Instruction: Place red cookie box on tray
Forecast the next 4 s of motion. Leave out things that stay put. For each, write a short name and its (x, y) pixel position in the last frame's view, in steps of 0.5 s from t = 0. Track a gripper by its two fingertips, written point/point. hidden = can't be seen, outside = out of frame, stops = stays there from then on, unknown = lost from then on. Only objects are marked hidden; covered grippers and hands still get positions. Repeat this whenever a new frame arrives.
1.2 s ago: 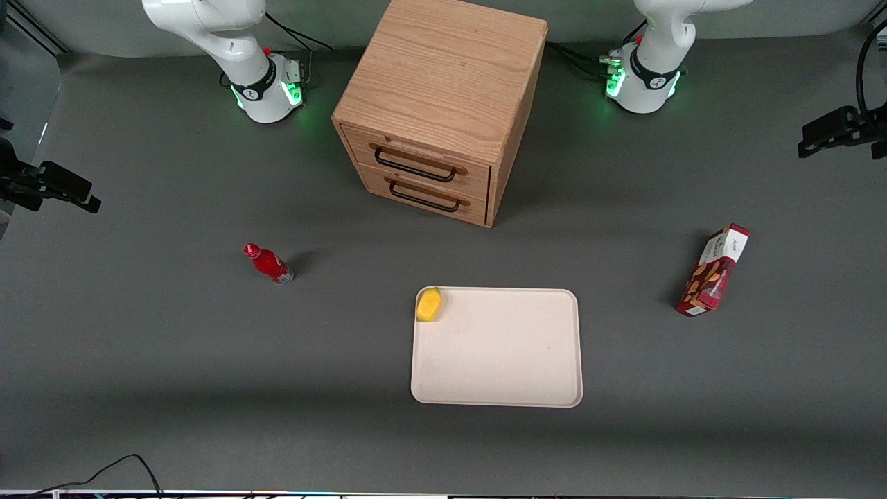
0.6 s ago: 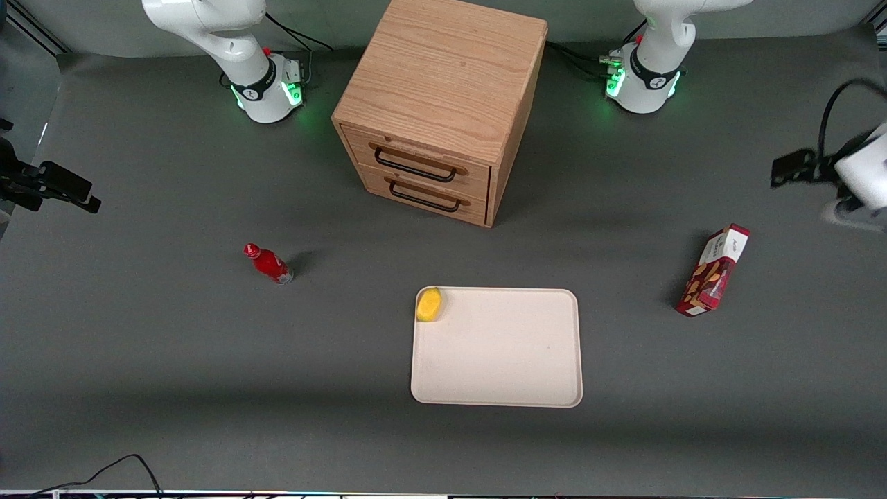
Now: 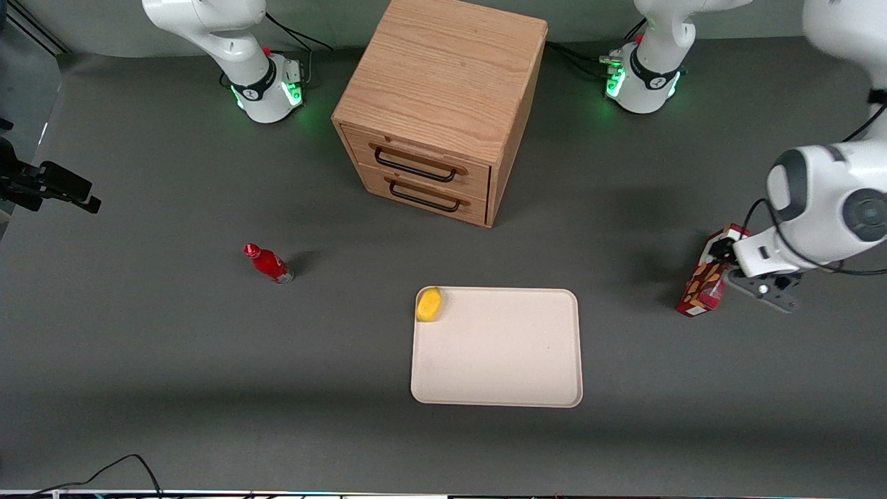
red cookie box: (714, 270) (714, 272) (734, 258) (676, 241) (614, 260) (581, 296) (556, 323) stops
gripper: (716, 262)/(756, 281) (702, 283)/(715, 288) (723, 278)/(732, 281) (691, 249)/(702, 250) (567, 308)/(576, 307) (554, 335)/(563, 335) (564, 330)/(604, 327) (702, 236)/(760, 241) (770, 147)/(831, 154)

